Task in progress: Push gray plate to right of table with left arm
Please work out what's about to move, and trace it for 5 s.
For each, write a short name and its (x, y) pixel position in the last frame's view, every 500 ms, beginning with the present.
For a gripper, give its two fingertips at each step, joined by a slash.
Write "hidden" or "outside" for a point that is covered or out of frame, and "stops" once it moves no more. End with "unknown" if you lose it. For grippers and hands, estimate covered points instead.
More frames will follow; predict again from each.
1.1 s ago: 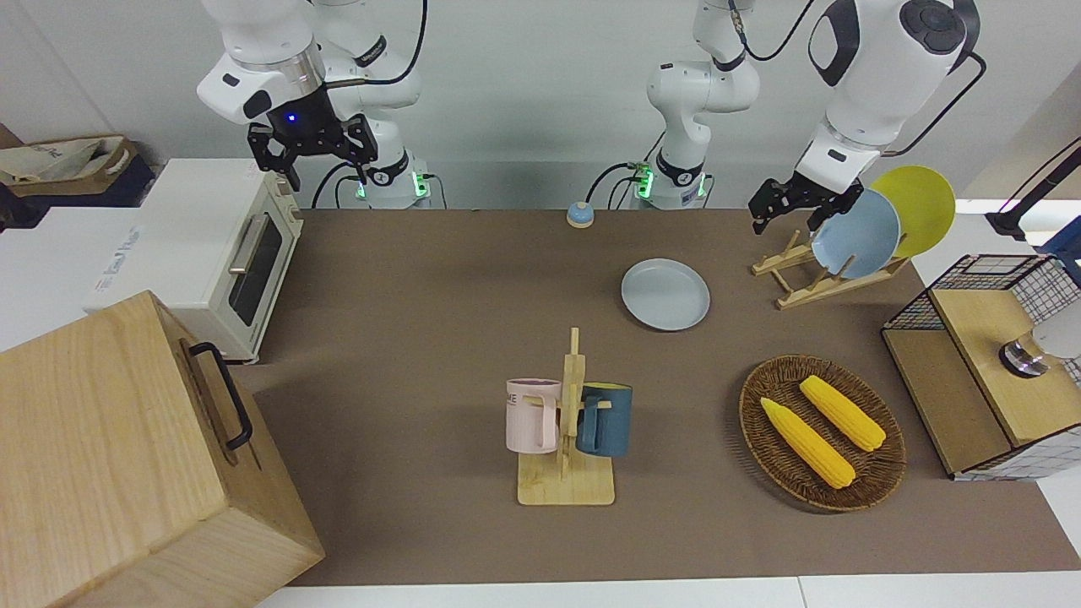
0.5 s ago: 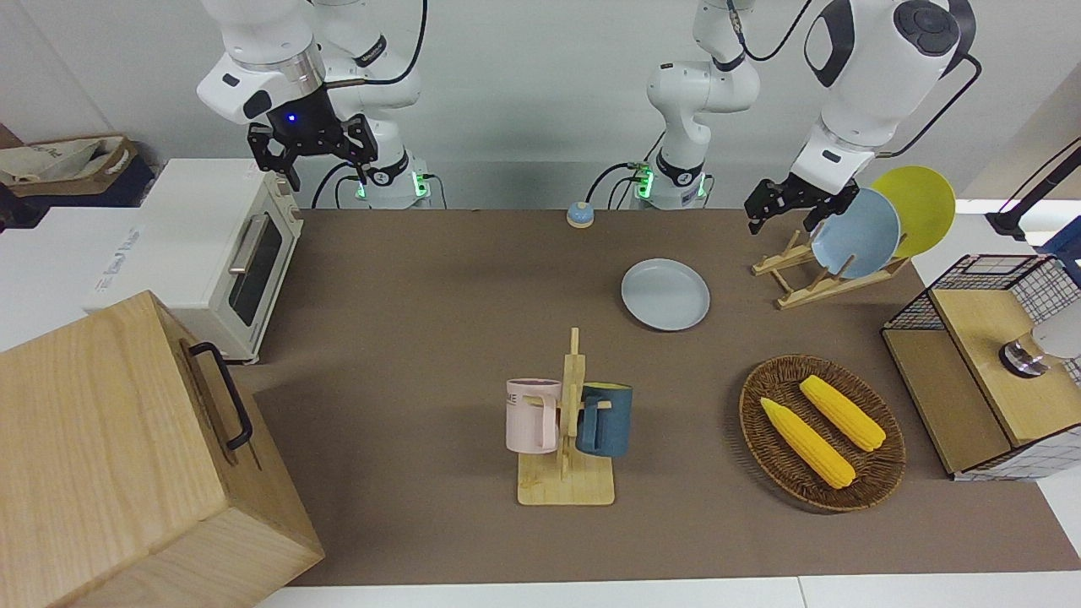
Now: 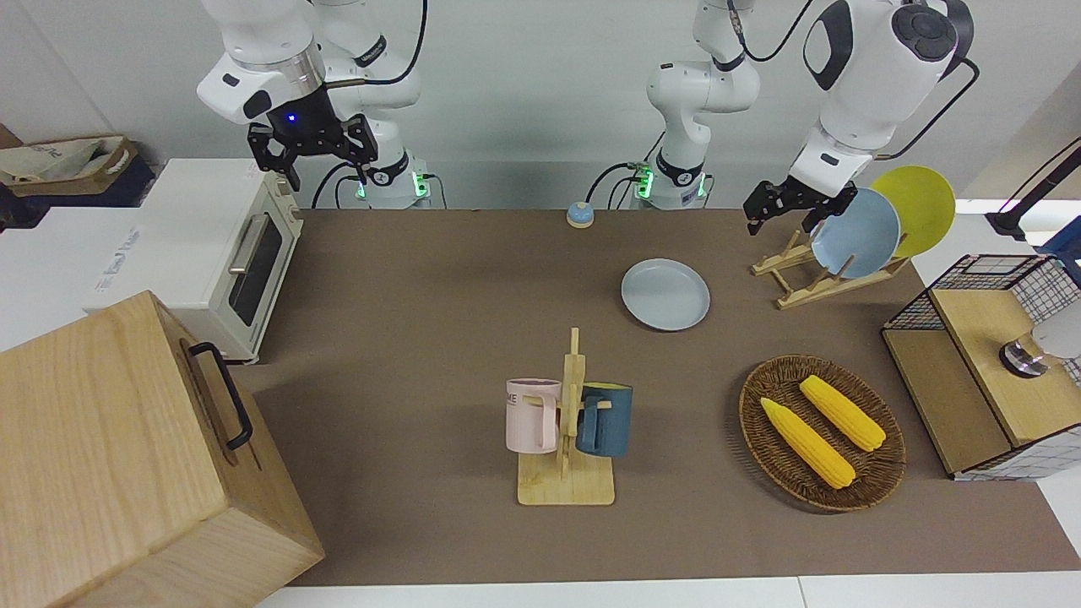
gray plate: (665, 294) (665, 294) (665, 294) (665, 294) (665, 294) (665, 294) (665, 294) (664, 296) (662, 298) (649, 300) (616, 301)
robot's left gripper: (754, 231)/(804, 228) (746, 240)/(794, 237) (725, 256)/(768, 252) (707, 274)/(747, 271) (686, 291)/(724, 286) (684, 293)/(721, 289) (698, 295)/(706, 294) (701, 294)/(703, 294) (701, 294)/(703, 294) (694, 296)/(695, 295) (668, 298)/(669, 297)

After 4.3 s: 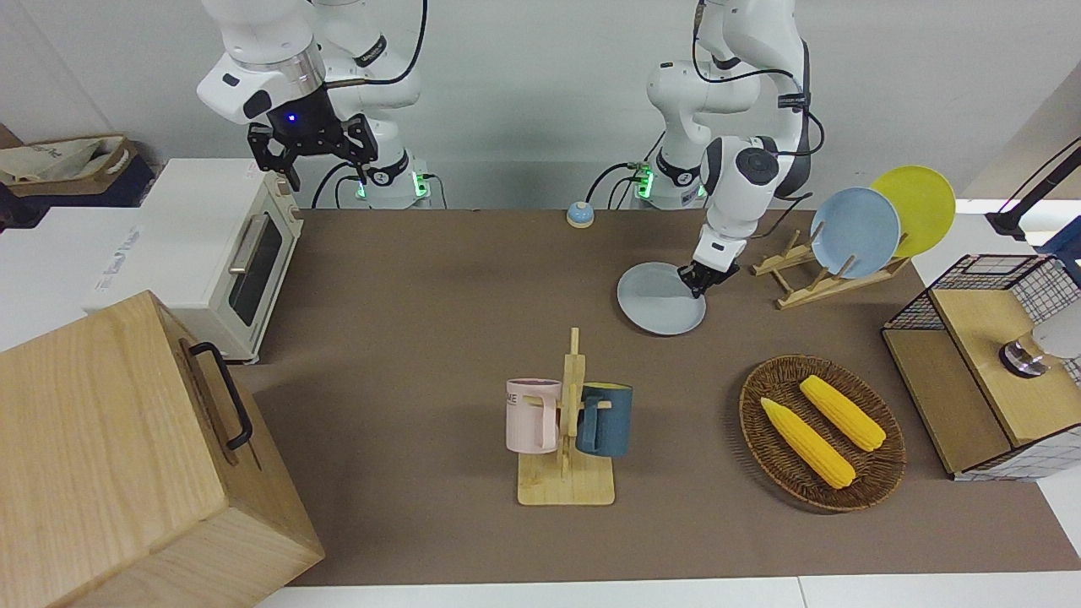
gray plate: (660, 299) (627, 301) (595, 303) (560, 303) (523, 303) (505, 304) stops
robot's left gripper: (696, 295)/(698, 295) (681, 297)/(682, 297) (635, 296)/(636, 295) (591, 286)/(593, 285) (553, 290)/(555, 289) (537, 288)/(547, 282) (528, 290)/(562, 272) (560, 289)/(598, 270) (631, 278)/(674, 260) (708, 264)/(756, 250) (717, 254)/(767, 243)

